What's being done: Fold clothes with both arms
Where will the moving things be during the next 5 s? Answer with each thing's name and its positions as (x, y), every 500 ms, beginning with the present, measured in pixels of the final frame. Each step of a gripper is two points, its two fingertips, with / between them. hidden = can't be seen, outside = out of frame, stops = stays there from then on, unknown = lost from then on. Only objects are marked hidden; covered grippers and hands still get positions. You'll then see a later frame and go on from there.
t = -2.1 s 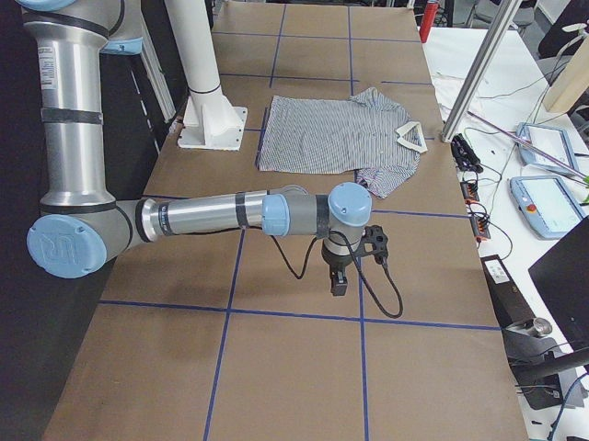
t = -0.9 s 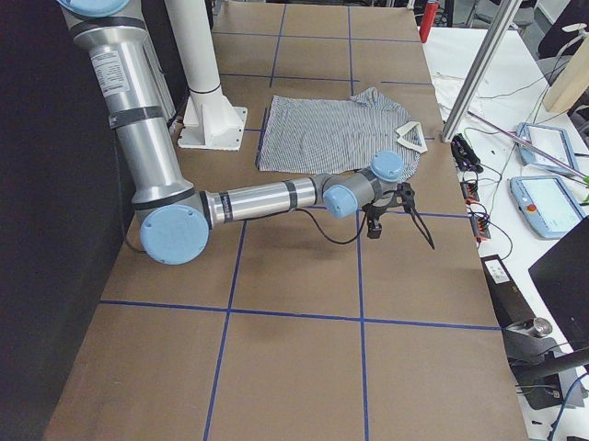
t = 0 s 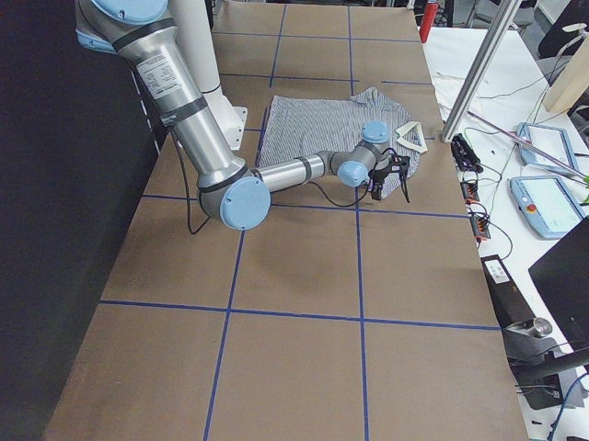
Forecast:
robot's right gripper: (382, 185)/(379, 200) (384, 189)/(381, 200) (385, 192)/(383, 199) (384, 185)/(384, 185) (383, 161)/(383, 161) (393, 180)/(391, 187) (392, 193)/(388, 204) (389, 193)/(386, 203) (385, 192)/(382, 202) (383, 195)/(381, 200) (379, 185)/(379, 185)

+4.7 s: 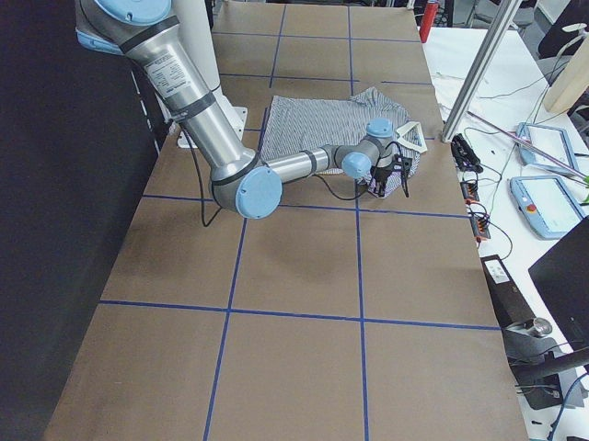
robot's left gripper: outside outside outside outside outside/(348, 2) (365, 32)/(366, 38) (377, 66)/(380, 73) (376, 81)/(378, 89) (372, 87)/(374, 93) (373, 91)/(373, 91) (380, 94)/(380, 94)
robot's right gripper: (382, 195)/(382, 195) (378, 174)/(378, 174) (380, 140)/(380, 140) (386, 137)/(386, 138) (391, 126)/(387, 137) (378, 125)/(372, 144) (365, 134)/(361, 156) stops

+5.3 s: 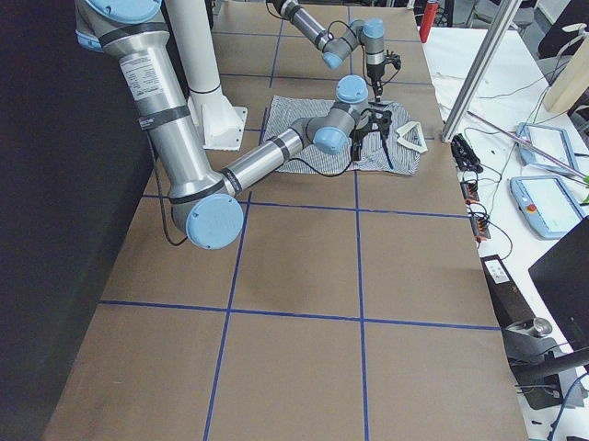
robot's left gripper: (378, 102)/(378, 103) (375, 113)/(375, 113) (376, 111)/(377, 113) (358, 94)/(360, 99) (351, 87)/(352, 91) (350, 87)/(351, 91) (350, 88)/(351, 91) (350, 88)/(351, 91) (332, 86)/(333, 89) (294, 90)/(296, 94) (276, 96)/(278, 102)
robot's right gripper: (363, 136)/(359, 158) (362, 137)/(358, 159) (359, 135)/(354, 157) (324, 129)/(313, 148) (278, 146)/(266, 158) (266, 160)/(253, 171) (265, 166)/(255, 174) (266, 169)/(266, 169) (269, 161)/(269, 161) stops

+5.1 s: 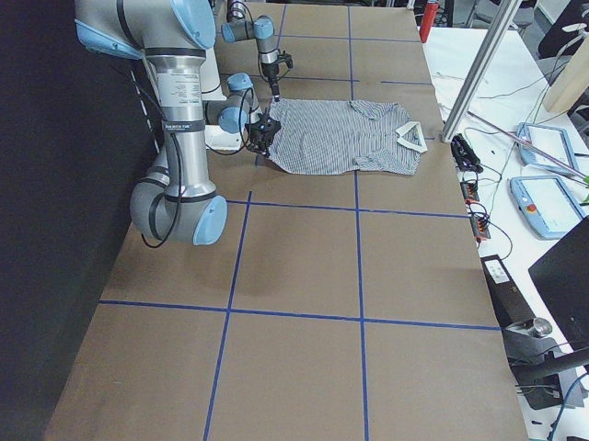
striped polo shirt: (341, 137) (341, 136) (341, 135) (343, 135) (344, 135) (350, 135) (359, 136) stops
robot's left gripper: (274, 96)/(277, 103) (274, 99)/(275, 102) (273, 95)/(273, 95) (260, 82)/(260, 82) (290, 82)/(290, 82) (343, 84)/(343, 84) (368, 89)/(368, 89) (376, 94)/(376, 94) (376, 94)/(376, 95) (376, 91)/(379, 95) (375, 89)/(378, 92)
robot's right gripper: (268, 157)/(268, 157) (268, 156)/(268, 157) (266, 154)/(266, 154) (251, 145)/(251, 146) (286, 136)/(286, 136) (344, 144)/(344, 145) (383, 156)/(383, 156) (393, 161)/(393, 161) (394, 163)/(392, 166) (387, 154)/(378, 164) (345, 157)/(334, 169)

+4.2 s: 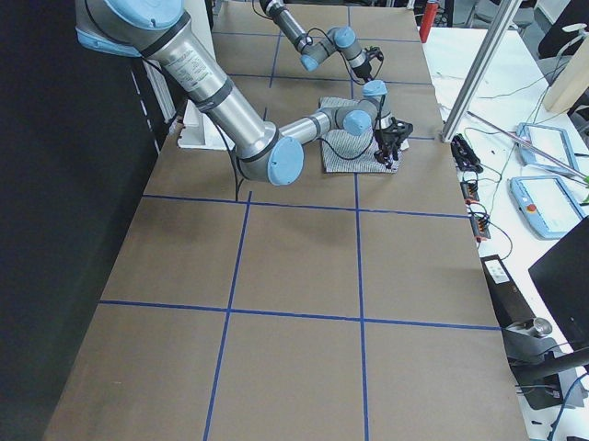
striped polo shirt: (361, 135) (361, 135) (361, 135) (361, 135) (361, 135) (356, 136) (325, 145) (295, 153) (291, 153) stops
robot's left gripper: (376, 93)/(378, 96) (375, 89)/(378, 93) (375, 89)/(378, 92) (375, 88)/(378, 92) (374, 88)/(377, 92) (373, 87)/(376, 91) (373, 88)/(376, 92) (359, 89)/(361, 92) (319, 96)/(321, 98) (303, 103)/(305, 106) (297, 107)/(299, 111)
robot's right gripper: (395, 160)/(387, 168) (366, 153)/(356, 165) (336, 159)/(325, 171) (331, 163)/(320, 174) (331, 167)/(324, 174) (328, 166)/(328, 167) (278, 151)/(278, 151) (223, 145)/(218, 150) (263, 138)/(246, 150) (296, 141)/(277, 154) (301, 143)/(282, 156)

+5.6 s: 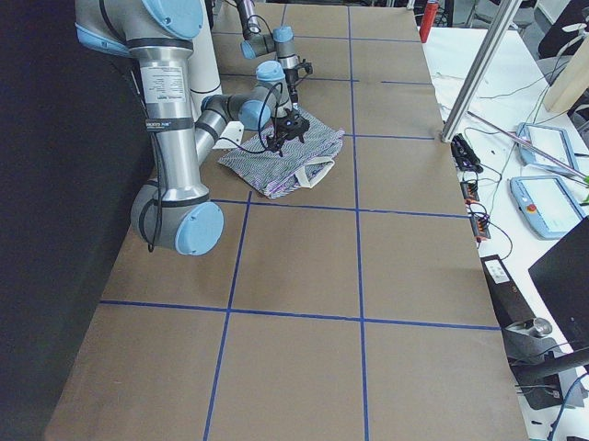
striped polo shirt: (286, 153) (301, 148) (315, 142) (329, 136) (341, 130) (348, 127) stops
robot's left gripper: (295, 109)/(296, 112) (298, 109)/(298, 109) (325, 103)/(325, 103) (384, 97)/(384, 97) (402, 86)/(403, 90) (384, 69)/(384, 74) (378, 67)/(379, 71) stops
robot's right gripper: (302, 144)/(282, 156) (302, 145)/(283, 157) (303, 145)/(284, 158) (310, 140)/(291, 154) (320, 139)/(302, 154) (314, 121)/(302, 136) (303, 119)/(294, 132) (303, 126)/(293, 135) (306, 130)/(295, 140) (305, 135)/(298, 140) (303, 136)/(299, 139)

